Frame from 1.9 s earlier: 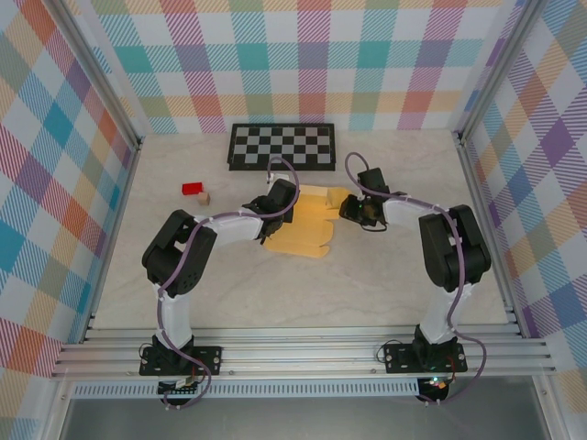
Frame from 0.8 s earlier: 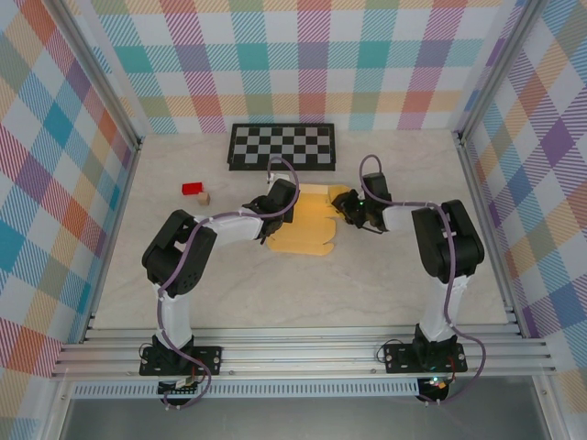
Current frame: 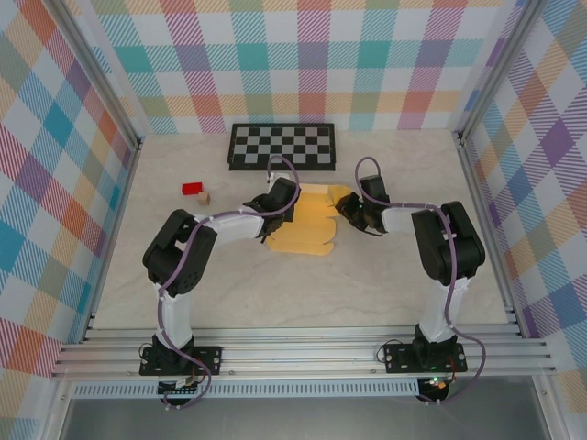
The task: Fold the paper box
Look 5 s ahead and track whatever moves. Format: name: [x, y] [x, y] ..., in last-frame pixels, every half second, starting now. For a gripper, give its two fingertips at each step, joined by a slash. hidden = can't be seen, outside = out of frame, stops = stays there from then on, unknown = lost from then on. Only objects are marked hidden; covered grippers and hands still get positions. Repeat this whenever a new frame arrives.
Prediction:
robot's right gripper: [339, 207]/[344, 212] [317, 201]/[321, 205] [317, 201]/[321, 205] [324, 196]/[331, 199] [362, 177]/[370, 173] [343, 201]/[348, 194] [328, 203]/[331, 196] [320, 198]/[326, 193] [324, 191]/[324, 191] [328, 194]/[333, 194] [326, 197]/[334, 198]

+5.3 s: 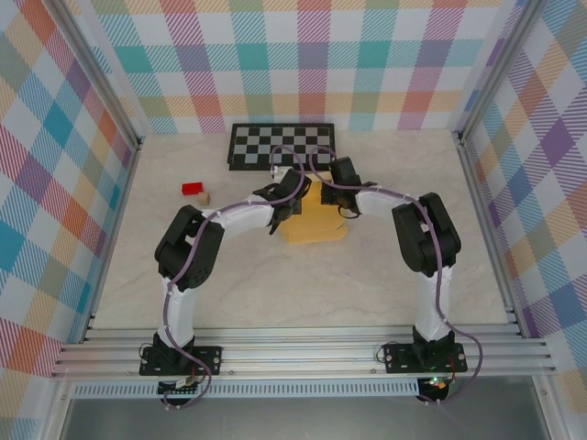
yellow paper box: [312, 208] [315, 209] [317, 210] [317, 211] [317, 213] [314, 219] stops
robot's left gripper: [284, 200]/[285, 200] [288, 201]/[289, 201] [290, 202]/[291, 202] [291, 201]/[292, 201] [291, 202]/[291, 202] [288, 205]/[289, 205] [289, 207]/[290, 207] [288, 210]/[298, 212] [268, 193]/[278, 192] [283, 196]/[294, 193] [294, 192]/[295, 191]
robot's right gripper: [328, 192]/[330, 192] [335, 196]/[341, 197] [336, 196]/[341, 197] [338, 198]/[346, 199] [354, 179]/[367, 182] [336, 184]/[345, 186] [335, 193]/[341, 194] stops

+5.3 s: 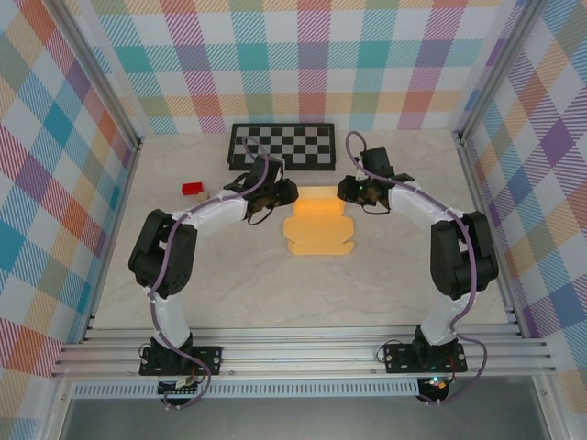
yellow paper box: [318, 219] [318, 221] [318, 221] [318, 220] [317, 219] [321, 189] [325, 152] [316, 178] [316, 181] [313, 195] [312, 208]
robot's left gripper: [290, 194]/[295, 193] [271, 195]/[282, 196] [279, 175]/[289, 176] [306, 187]/[314, 190] [302, 185]/[310, 189] [288, 170]/[297, 173] [270, 159]/[280, 165] [307, 159]/[314, 174] [322, 178]/[326, 193] [316, 173]/[320, 188] [316, 176]/[320, 192]
robot's right gripper: [340, 193]/[346, 194] [340, 193]/[349, 194] [349, 193]/[359, 193] [354, 249]/[362, 251] [349, 248]/[352, 249] [358, 212]/[358, 212] [372, 144]/[372, 144] [359, 163]/[359, 163] [350, 175]/[351, 175] [346, 183]/[346, 183] [343, 184]/[343, 184]

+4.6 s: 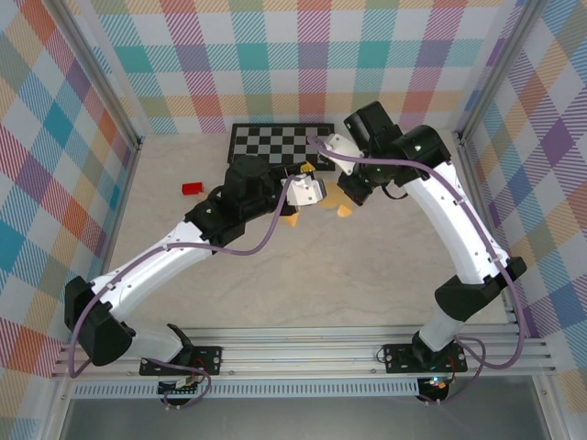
yellow paper box: [312, 198] [312, 210] [315, 217] [311, 207] [293, 183] [296, 185] [298, 187] [300, 188] [298, 184] [313, 192] [313, 181]
robot's left gripper: [314, 171]/[319, 187] [317, 178]/[320, 193] [322, 190]/[322, 191] [295, 187]/[296, 187] [265, 166]/[265, 167] [263, 168]/[264, 169] [264, 168]/[265, 169] [266, 169]/[266, 170] [267, 167]/[268, 167] [278, 179]/[286, 182] [255, 184]/[265, 190]
robot's right gripper: [345, 183]/[346, 183] [343, 184]/[343, 184] [338, 190]/[345, 179] [354, 173]/[368, 159] [337, 196]/[347, 190] [333, 182]/[339, 175] [331, 177]/[335, 169] [333, 173]/[334, 171] [333, 177]/[333, 177] [339, 177]/[340, 177] [341, 179]/[341, 179]

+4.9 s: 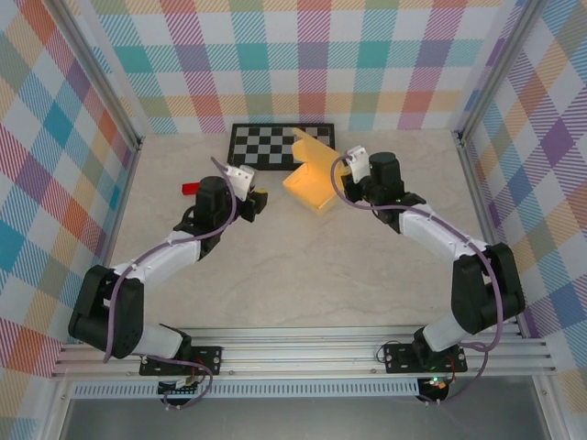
yellow paper box: [316, 175] [300, 206] [298, 215] [304, 214] [308, 215] [309, 225] [309, 234] [309, 241] [310, 246] stops
robot's left gripper: [253, 186]/[264, 191] [261, 185]/[270, 193] [265, 196]/[272, 202] [272, 197]/[272, 197] [284, 203]/[285, 203] [286, 215]/[287, 215] [288, 225]/[289, 224] [286, 237]/[286, 237] [283, 244]/[284, 244] [284, 248]/[285, 248] [286, 248]/[287, 248]
robot's right gripper: [344, 175]/[344, 175] [331, 197]/[331, 197] [329, 202]/[329, 202] [328, 199]/[329, 199] [333, 200]/[334, 200] [335, 212]/[335, 212] [338, 226]/[338, 226] [335, 236]/[335, 235] [340, 256]/[348, 254] [344, 230]/[361, 226] [326, 239]/[342, 235]

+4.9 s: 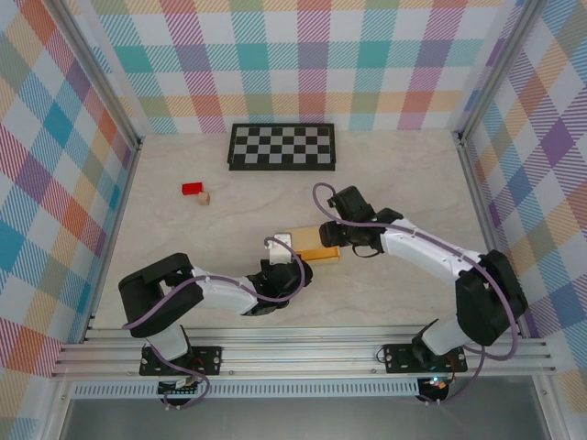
yellow paper box: [313, 246] [317, 242] [319, 242] [319, 242] [315, 242] [315, 241] [317, 240] [313, 230] stops
robot's left gripper: [285, 248]/[286, 248] [281, 256]/[294, 258] [280, 263]/[299, 266] [277, 235]/[293, 233] [288, 234]/[297, 234] [288, 233]/[292, 232] [289, 234]/[293, 233] [285, 224]/[290, 223] [270, 222]/[285, 219] [275, 236]/[292, 233] [279, 243]/[296, 240]
robot's right gripper: [325, 235]/[342, 231] [328, 243]/[345, 241] [331, 246]/[347, 244] [331, 246]/[347, 243] [336, 238]/[351, 236] [335, 227]/[350, 227] [334, 245]/[345, 246] [330, 227]/[342, 228] [337, 222]/[351, 223] [330, 235]/[343, 238] [328, 237]/[341, 240]

